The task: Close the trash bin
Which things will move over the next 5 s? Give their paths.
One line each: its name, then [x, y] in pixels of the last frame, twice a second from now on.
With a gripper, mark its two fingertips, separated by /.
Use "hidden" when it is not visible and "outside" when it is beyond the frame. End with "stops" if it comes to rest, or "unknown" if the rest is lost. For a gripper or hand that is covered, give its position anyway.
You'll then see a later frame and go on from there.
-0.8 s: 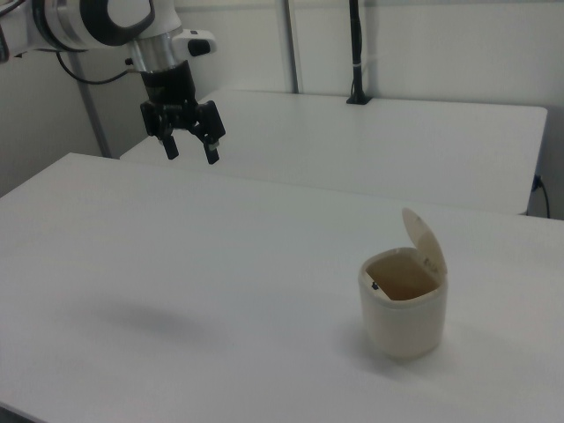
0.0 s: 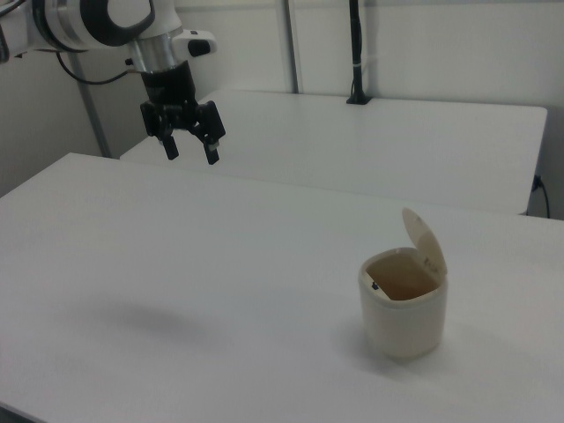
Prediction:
cream trash bin lid: [425, 243] [425, 243] [425, 243] [425, 243] [425, 243] [425, 243] [424, 244] [422, 247] [419, 250] [415, 256] [407, 269]
gripper: [213, 163]/[176, 159] [209, 167]/[183, 165] [196, 172]/[196, 172] [218, 176]/[217, 176] [300, 185]/[300, 184] [375, 177]/[374, 177] [425, 174]/[425, 173] [438, 199]/[438, 198] [436, 219]/[436, 219] [415, 247]/[415, 247] [401, 271]/[400, 271]

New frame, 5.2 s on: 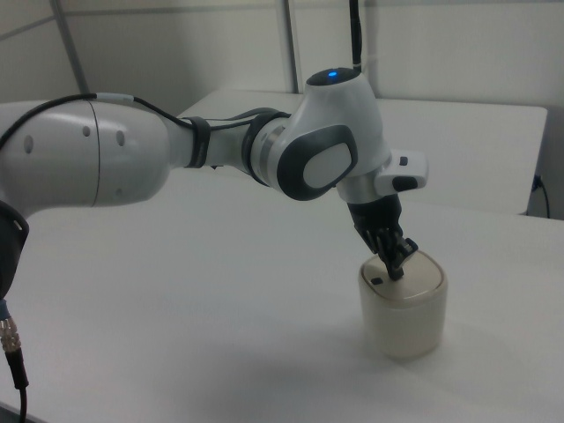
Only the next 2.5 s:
gripper: [398, 277]/[398, 277] [398, 278]/[397, 278] [397, 278]/[396, 278] [338, 220]/[337, 219] [245, 175]/[244, 175] [187, 164]/[182, 163]

